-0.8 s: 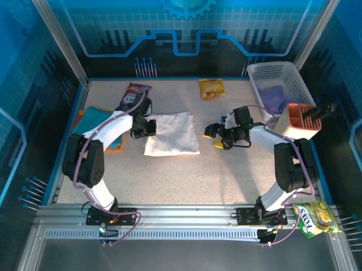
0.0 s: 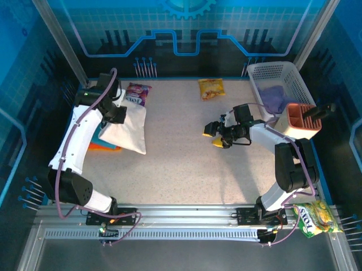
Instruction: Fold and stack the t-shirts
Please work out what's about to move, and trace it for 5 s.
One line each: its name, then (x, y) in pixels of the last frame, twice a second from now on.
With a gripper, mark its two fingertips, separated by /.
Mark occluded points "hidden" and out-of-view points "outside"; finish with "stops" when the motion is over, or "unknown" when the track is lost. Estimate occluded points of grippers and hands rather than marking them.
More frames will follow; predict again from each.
folded white t-shirt: (124, 124) (116, 121) (110, 121) (106, 122) (104, 123) (101, 125) (99, 126) stops
robot's left gripper: (116, 118)/(117, 118) (108, 112)/(109, 112) (101, 112)/(103, 113) (92, 111)/(93, 112) (83, 112)/(84, 113) (80, 117)/(81, 118) (60, 112)/(83, 114) (99, 113)/(122, 111) (115, 132)/(134, 131) (115, 126)/(135, 126) (118, 129)/(136, 129)
robot's right gripper: (203, 134)/(212, 142) (203, 133)/(212, 142) (202, 133)/(211, 141) (199, 131)/(208, 140) (198, 133)/(206, 141) (196, 134)/(205, 141) (197, 134)/(205, 142) (204, 128)/(217, 132) (228, 125)/(247, 124) (236, 128)/(256, 128) (236, 129)/(254, 127)

